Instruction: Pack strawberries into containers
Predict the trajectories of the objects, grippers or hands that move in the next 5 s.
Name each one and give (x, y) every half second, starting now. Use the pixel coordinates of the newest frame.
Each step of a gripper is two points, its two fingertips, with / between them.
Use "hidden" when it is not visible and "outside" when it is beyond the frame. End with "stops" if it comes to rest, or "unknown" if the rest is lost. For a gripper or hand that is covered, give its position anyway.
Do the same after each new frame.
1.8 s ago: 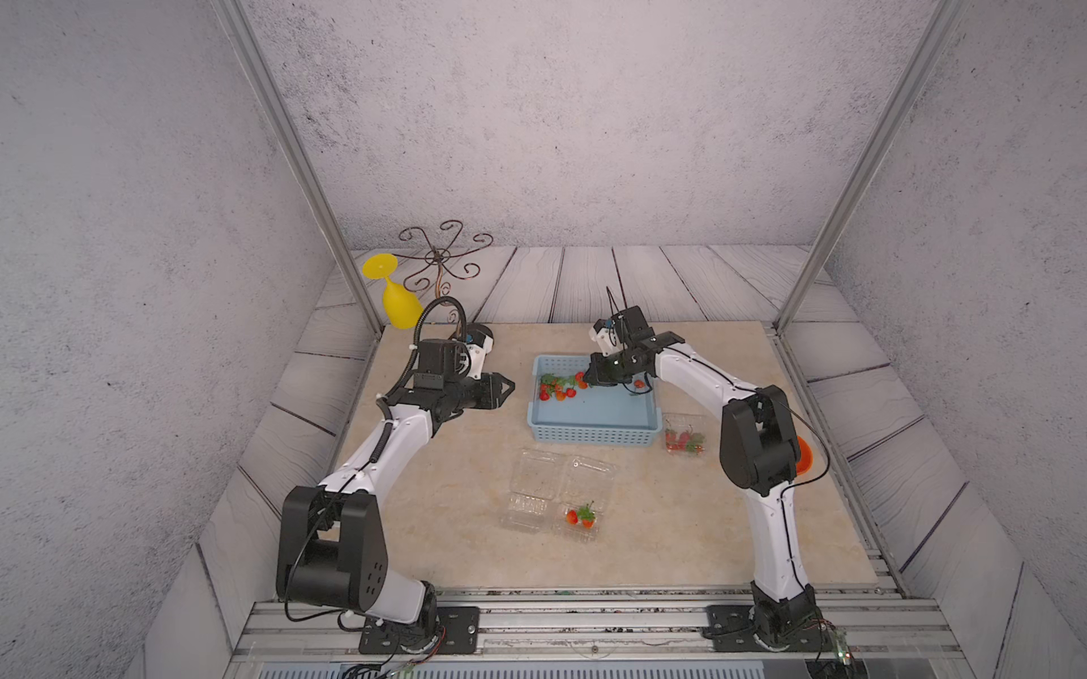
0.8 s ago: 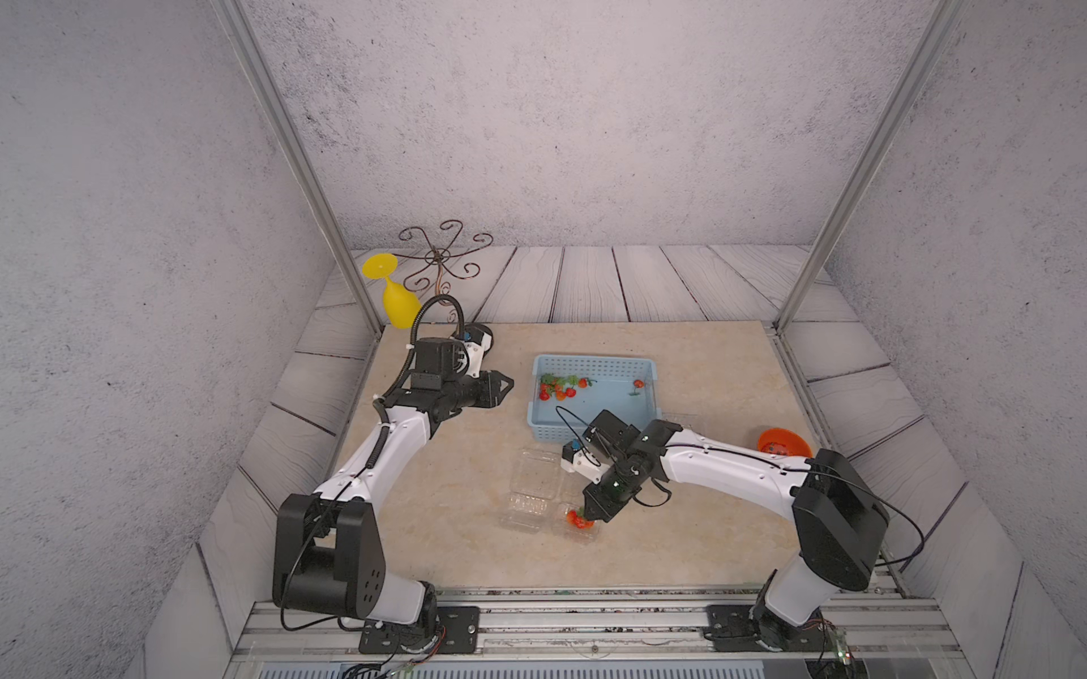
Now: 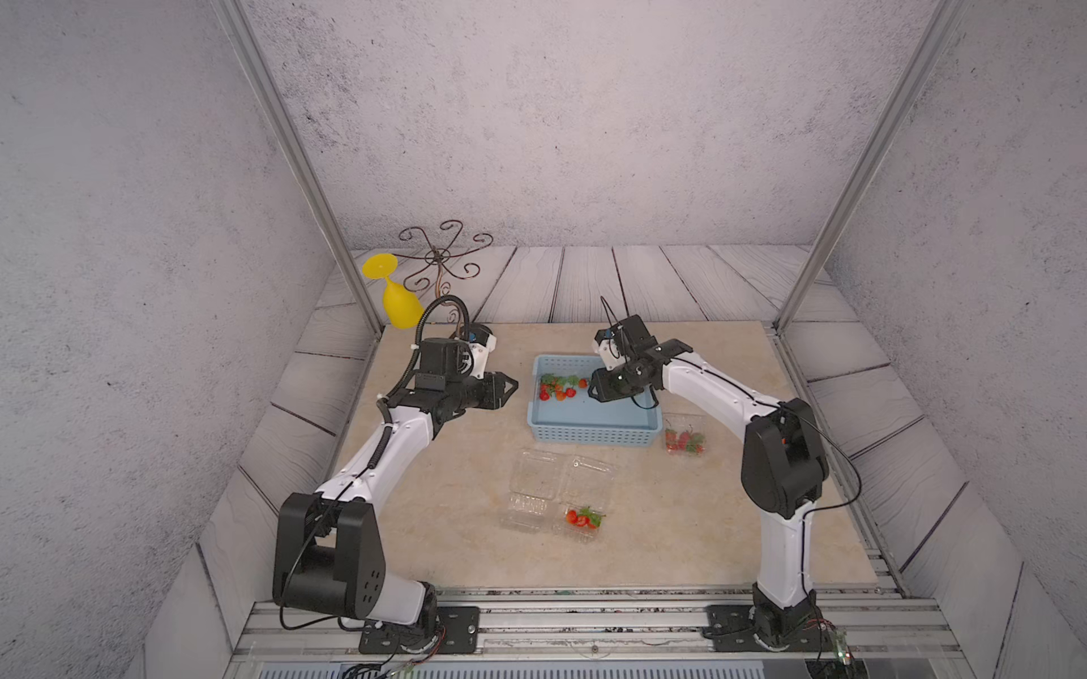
red strawberry: (581, 384) (581, 384) (581, 384) (581, 383) (583, 380) (591, 380) (584, 468) (581, 514) stops
robot's right gripper: (588, 395)/(602, 392) (591, 374)/(604, 375) (588, 377)/(597, 378) (588, 379)/(593, 380) (588, 380)/(588, 380) (595, 378)/(595, 378) (587, 461)/(587, 461) (586, 510)/(587, 509) (572, 502)/(583, 492) (575, 405)/(588, 401) (564, 379)/(577, 376)

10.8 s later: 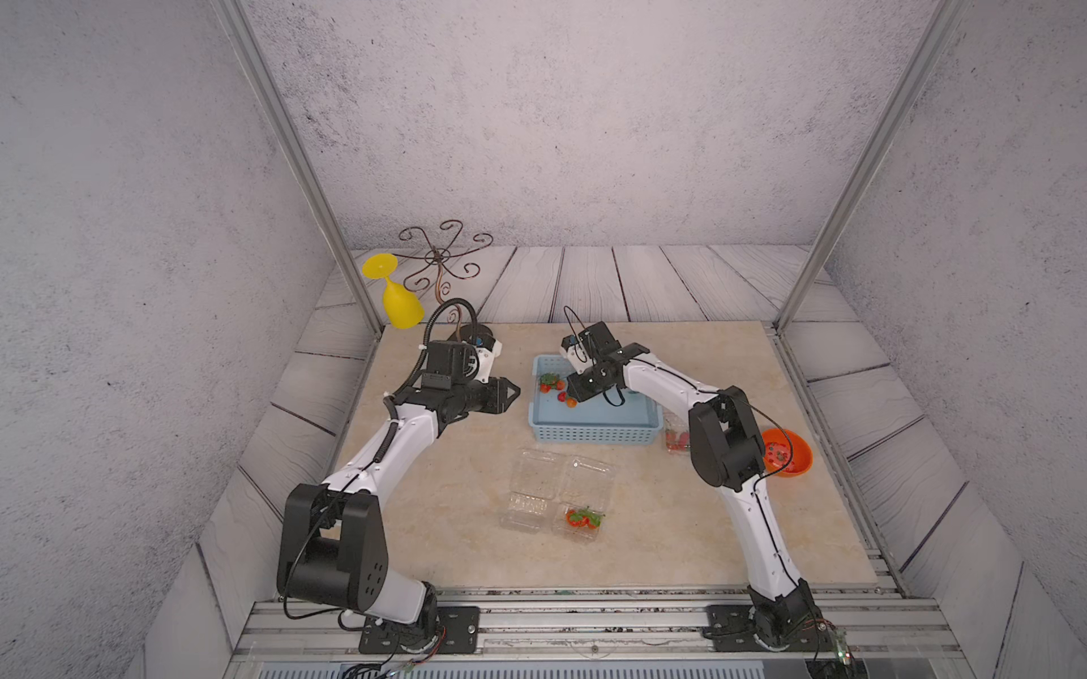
orange-red strawberry: (571, 402) (571, 402) (571, 402) (571, 402) (582, 405) (594, 409) (588, 453) (581, 498) (576, 524) stops
robot's right gripper: (568, 393)/(576, 389) (572, 392)/(585, 387) (563, 388)/(576, 383) (568, 389)/(572, 388) (576, 391)/(576, 391) (588, 397)/(588, 397) (580, 494)/(581, 494) (573, 527)/(576, 523) (577, 544)/(588, 532) (568, 495)/(583, 482) (585, 393)/(601, 389)

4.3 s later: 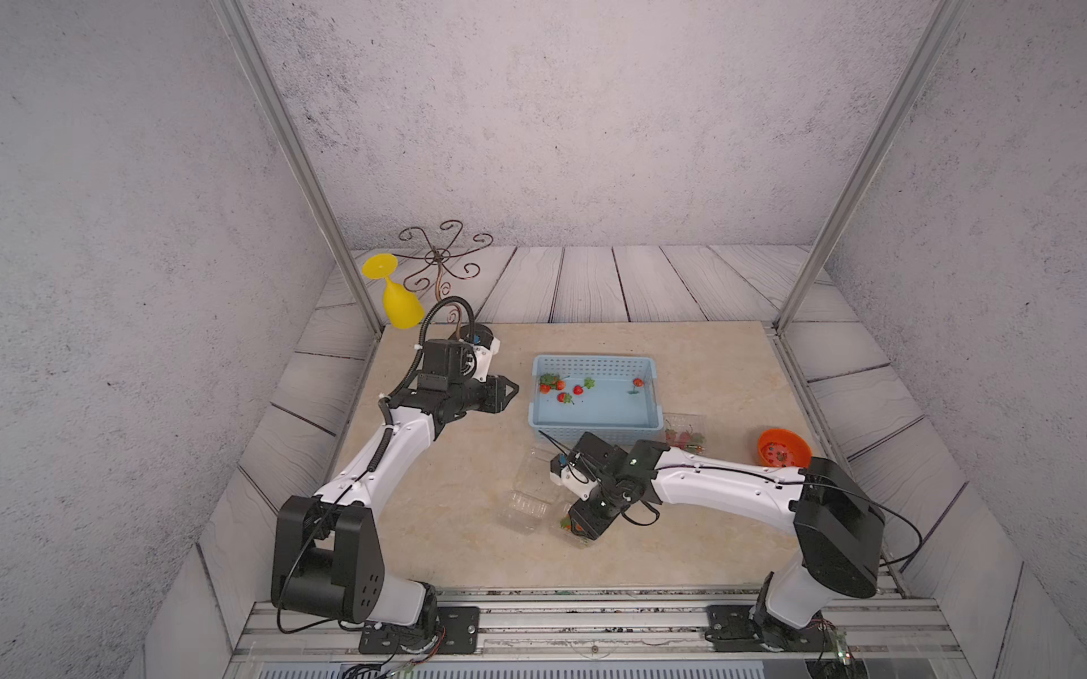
red strawberry: (577, 389) (577, 389) (577, 389) (577, 389) (580, 390) (585, 393) (590, 395) (589, 429) (587, 472) (593, 498) (602, 521)
leafy strawberry: (589, 384) (589, 384) (589, 384) hidden hidden hidden (588, 387) (582, 420) (574, 460) hidden hidden
robot's right gripper: (575, 531)/(588, 516) (583, 417)/(600, 411) (583, 377)/(598, 377) (579, 382)/(591, 383) (579, 381)/(587, 382) (579, 382)/(584, 382) (584, 386)/(585, 386) (593, 378)/(594, 378) (581, 437)/(582, 437) (572, 514)/(572, 514) (575, 538)/(582, 532)

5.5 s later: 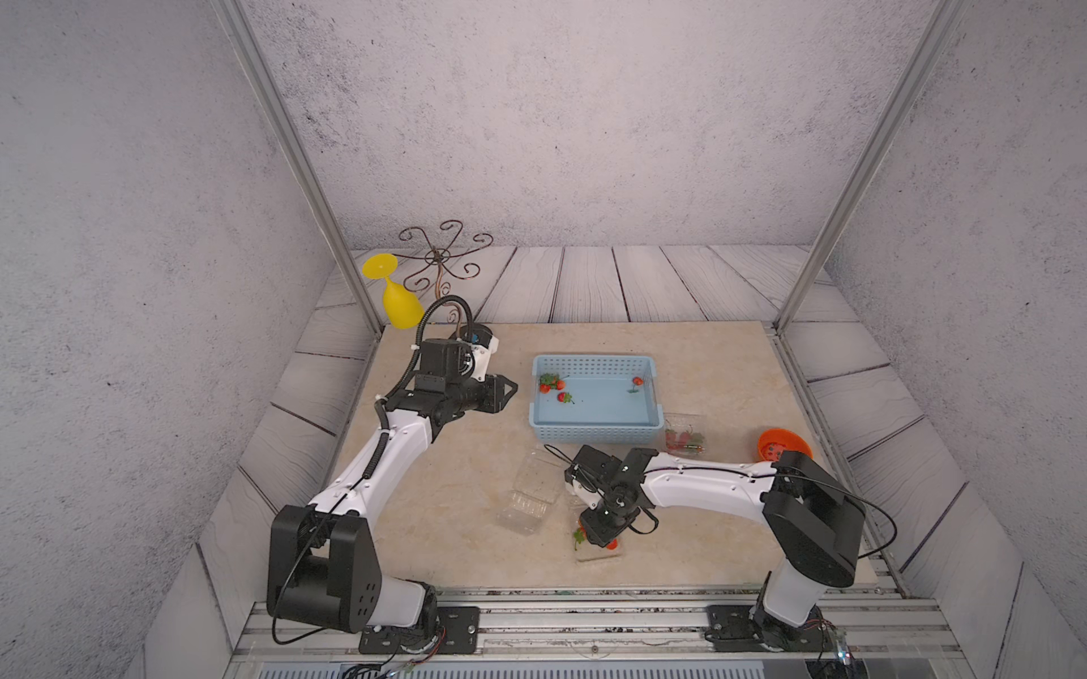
clear clamshell container: (594, 516) (611, 508) (617, 492) (615, 489) (613, 488) (611, 487) (613, 491) (614, 495) stops
orange-red strawberry: (584, 531) (601, 513) (611, 501) (611, 499) (610, 498) (608, 497) (601, 504) stops
red strawberry: (611, 543) (639, 516) hidden (644, 492) (641, 491) (639, 491) stops
robot's left gripper: (503, 385)/(517, 387) (507, 387)/(521, 389) (521, 394)/(535, 397) (535, 416)/(549, 420) (539, 443)/(553, 447) (549, 457)/(563, 461) (570, 458)/(583, 463) (596, 465)/(610, 471) (602, 476)/(615, 483) stops
robot's right gripper: (591, 540)/(605, 528) (612, 514)/(628, 504) (623, 495)/(639, 486) (648, 478)/(668, 473) (660, 503)/(679, 502) (653, 503)/(671, 502) (652, 504)/(670, 503) (648, 502)/(665, 502) (656, 474)/(678, 478) (636, 481)/(654, 487) (634, 485)/(646, 489)

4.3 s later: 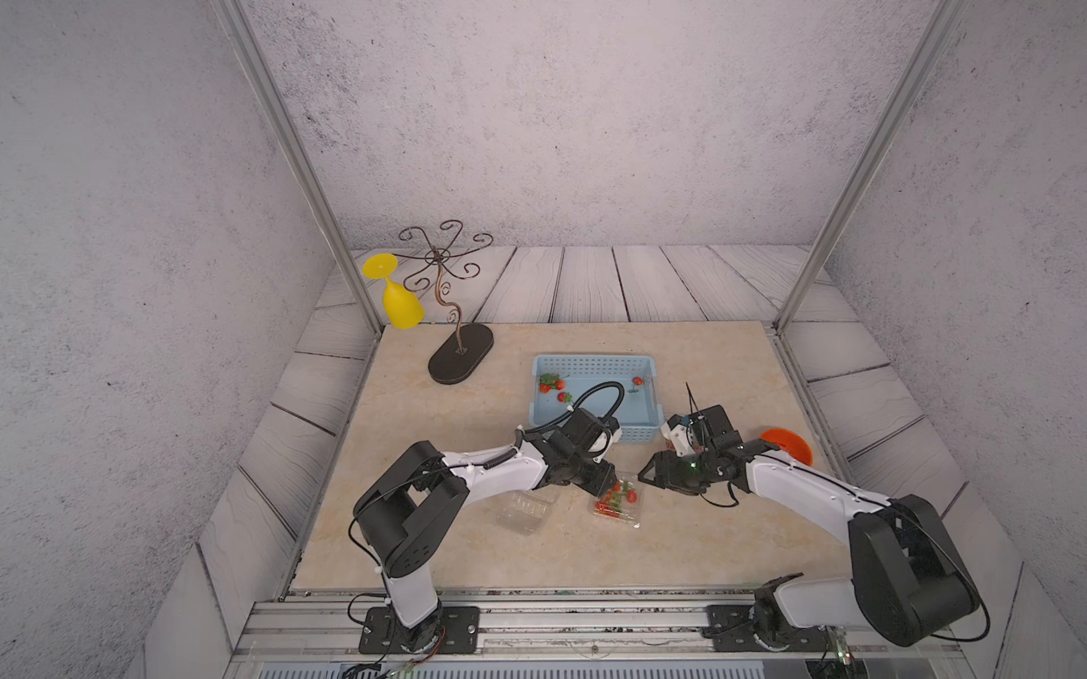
clear clamshell container: (618, 499) (618, 499) (618, 499) (618, 499) (614, 499) (613, 499) (615, 500) (632, 491) (650, 479) (661, 472) (661, 472)
red strawberry: (617, 506) (617, 506) (617, 506) (616, 506) (614, 504) (613, 504) (617, 506) hidden hidden (661, 479) (661, 479)
red strawberry: (615, 492) (615, 492) (615, 491) (614, 490) (613, 489) (613, 487) hidden hidden hidden (661, 463) (661, 463)
orange-red strawberry: (601, 506) (601, 506) (601, 506) (601, 506) (599, 506) (597, 506) (598, 507) hidden hidden (647, 470) (647, 470)
red strawberry: (632, 496) (632, 496) (632, 496) (631, 496) (628, 496) (628, 496) (628, 496) hidden hidden (669, 484) (669, 484)
leafy strawberry: (627, 489) (627, 488) (627, 488) (626, 487) (625, 488) (623, 489) hidden hidden hidden (657, 479) (657, 479)
robot's left gripper: (603, 475)/(615, 482) (603, 475)/(615, 482) (603, 475)/(615, 482) (602, 474)/(614, 482) (596, 457)/(610, 465) (540, 411)/(554, 413) (471, 415)/(486, 410) (479, 415)/(492, 410) (478, 415)/(492, 411) (482, 374)/(497, 375) (494, 385)/(507, 387)
robot's right gripper: (641, 477)/(660, 483) (635, 485)/(650, 490) (635, 485)/(645, 488) (637, 486)/(644, 489) (637, 484)/(652, 489) (608, 486)/(624, 480) (568, 513)/(584, 501) (577, 508)/(594, 499) (620, 490)/(639, 485) (608, 405)/(627, 403) (565, 371)/(580, 372)

